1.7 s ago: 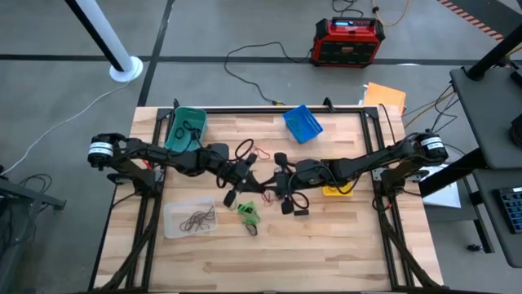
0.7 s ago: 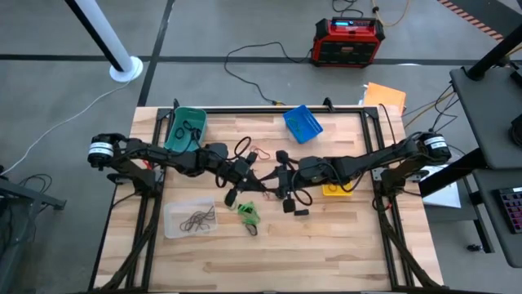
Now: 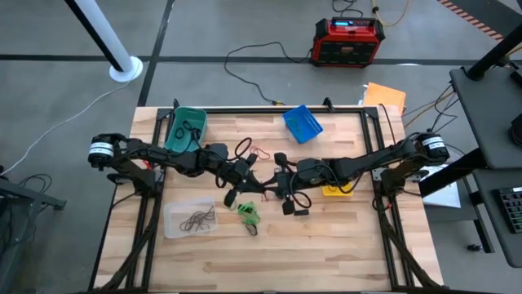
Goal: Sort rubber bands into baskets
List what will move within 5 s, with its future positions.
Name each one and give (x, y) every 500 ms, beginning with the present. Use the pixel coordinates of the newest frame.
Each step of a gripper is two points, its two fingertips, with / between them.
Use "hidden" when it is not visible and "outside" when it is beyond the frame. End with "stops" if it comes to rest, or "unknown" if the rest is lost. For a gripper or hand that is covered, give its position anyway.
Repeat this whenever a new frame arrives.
red rubber band: (265, 195) (266, 198) (264, 200) (260, 203) (258, 205) (257, 207) (257, 209) (255, 211) stops
brown rubber band: (264, 196) (265, 197) (265, 199) (265, 202) (264, 205) (263, 208) (262, 209) (257, 210) stops
robot's left gripper: (265, 192)/(265, 192) (265, 191)/(265, 192) (255, 206)/(255, 207) (253, 210)/(253, 210) (258, 205)/(258, 205) (256, 207)/(256, 207) (257, 206)/(256, 207) (257, 206)/(256, 207) (248, 213)/(248, 213) stops
robot's right gripper: (259, 187)/(259, 187) (257, 183)/(257, 183) (257, 185)/(257, 185) (263, 199)/(263, 197) (254, 204)/(253, 196) (253, 201)/(253, 198) (252, 197)/(252, 197) (251, 195)/(251, 195) (257, 193)/(257, 193) (254, 203)/(253, 199) (246, 203)/(243, 196)

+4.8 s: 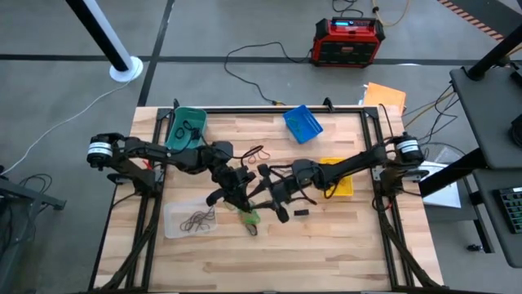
red rubber band: (251, 212) (252, 211) (253, 210) (253, 210) (252, 209) (252, 208) (252, 207) (251, 205) (250, 201) (258, 188) (263, 181)
brown rubber band: (253, 209) (254, 208) (255, 207) (255, 206) (255, 206) (255, 205) (257, 205) (258, 204) (258, 203) (263, 191) (265, 186)
robot's left gripper: (248, 210)/(247, 212) (250, 209)/(246, 212) (249, 210)/(246, 212) (250, 207)/(247, 209) (250, 207)/(245, 210) (251, 206)/(246, 208) (251, 205)/(246, 207) (252, 204)/(247, 206) (252, 196)/(247, 198) (255, 179)/(249, 183) (262, 172)/(256, 181)
robot's right gripper: (249, 207)/(246, 199) (247, 202)/(244, 196) (254, 200)/(251, 194) (252, 200)/(250, 193) (252, 200)/(250, 196) (251, 201)/(249, 198) (251, 201)/(249, 198) (250, 199)/(250, 199) (258, 196)/(258, 196) (265, 183)/(265, 183) (267, 177)/(267, 177)

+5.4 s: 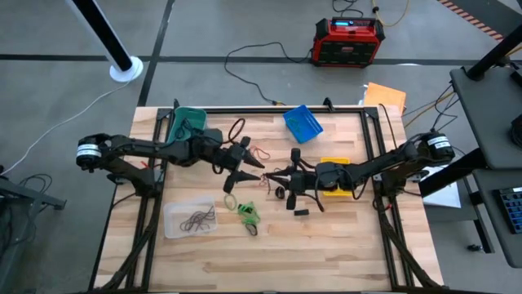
red rubber band: (263, 179) (265, 177) (266, 176) (265, 176) (265, 177) (265, 176) (268, 169) (264, 166) (256, 158) (261, 160) (260, 164)
brown rubber band: (268, 185) (268, 185) (267, 181) (267, 181) (267, 181) (266, 180) (268, 177) (265, 165) (253, 158) (258, 158) (260, 160)
robot's left gripper: (264, 169)/(261, 179) (265, 169)/(262, 178) (263, 163)/(262, 173) (266, 166)/(265, 175) (266, 167)/(266, 170) (266, 168)/(266, 168) (265, 159)/(265, 159) (261, 157)/(261, 157) (254, 153)/(254, 154) (260, 157)/(260, 157) (255, 152)/(255, 152)
robot's right gripper: (266, 175)/(266, 175) (266, 174)/(266, 174) (267, 170)/(267, 170) (267, 170)/(267, 170) (267, 170)/(267, 170) (267, 171)/(267, 171) (268, 172)/(268, 172) (268, 167)/(268, 167) (273, 159)/(273, 159) (270, 167)/(270, 166) (272, 166)/(272, 164)

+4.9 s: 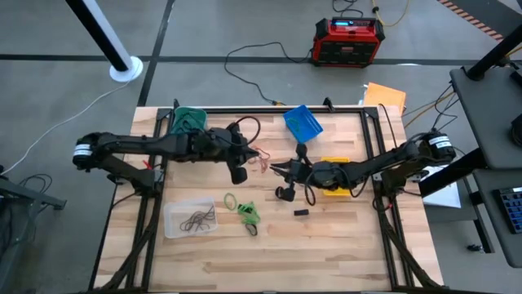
red rubber band: (263, 163) (251, 169) (251, 180) (250, 171) (245, 169) (250, 172) (270, 166) (277, 163) (270, 168) (263, 171) (263, 171)
brown rubber band: (262, 160) (252, 158) (246, 165) (246, 163) (243, 158) (238, 151) (225, 145) (220, 184) (212, 203) (202, 218) (201, 217)
robot's left gripper: (257, 154)/(257, 154) (250, 146)/(250, 146) (240, 153)/(240, 153) (241, 157)/(241, 157) (241, 148)/(241, 148) (224, 126)/(224, 126) (224, 135)/(224, 135) (221, 178)/(221, 178) (201, 209)/(201, 209) (180, 210)/(180, 210) (199, 209)/(199, 209)
robot's right gripper: (270, 167)/(271, 166) (268, 177)/(270, 169) (264, 171)/(268, 160) (245, 179)/(246, 168) (238, 172)/(239, 165) (246, 177)/(246, 177) (263, 163)/(263, 162) (273, 159)/(273, 159) (267, 158)/(268, 151) (270, 154)/(272, 145) (269, 154)/(271, 145)

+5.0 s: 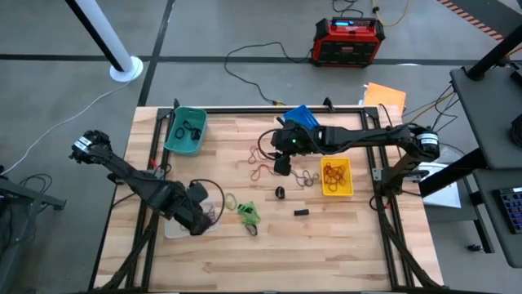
green rubber band: (230, 201) (230, 201) (230, 201) (230, 201) (230, 201) hidden hidden hidden (256, 176) (258, 176) hidden
robot's left gripper: (199, 209)/(199, 209) (204, 204)/(207, 208) (229, 187)/(231, 194) (231, 188)/(232, 194) (229, 191)/(230, 196) (232, 196)/(232, 196) (237, 188)/(237, 188) (249, 178)/(249, 178) (255, 171)/(255, 171) (254, 168)/(254, 170) (249, 162)/(252, 171)
robot's right gripper: (269, 154)/(271, 145) (267, 172)/(268, 163) (278, 188)/(277, 179) (287, 180)/(288, 171) (285, 179)/(285, 169) (285, 178)/(285, 168) (283, 177)/(284, 168) (270, 180)/(271, 170) (255, 181)/(256, 172) (257, 176)/(257, 176) (291, 131)/(291, 131)

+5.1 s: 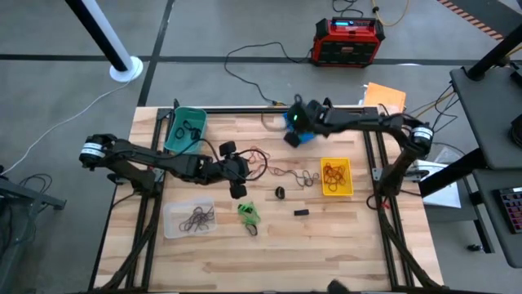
robot's left gripper: (249, 161)/(251, 170) (251, 160)/(253, 169) (256, 167)/(258, 176) (256, 173)/(257, 180) (256, 177)/(256, 177) (257, 176)/(257, 176) (260, 180)/(260, 180) (264, 178)/(264, 178) (263, 176)/(263, 176) (264, 175)/(264, 175) (257, 183)/(257, 183)
robot's right gripper: (295, 123)/(295, 123) (300, 122)/(302, 120) (291, 133)/(296, 129) (285, 145)/(289, 139) (281, 166)/(283, 159) (276, 173)/(278, 166) (273, 176)/(274, 169) (265, 176)/(266, 169) (266, 169)/(266, 169) (267, 178)/(268, 172) (271, 180)/(273, 171)

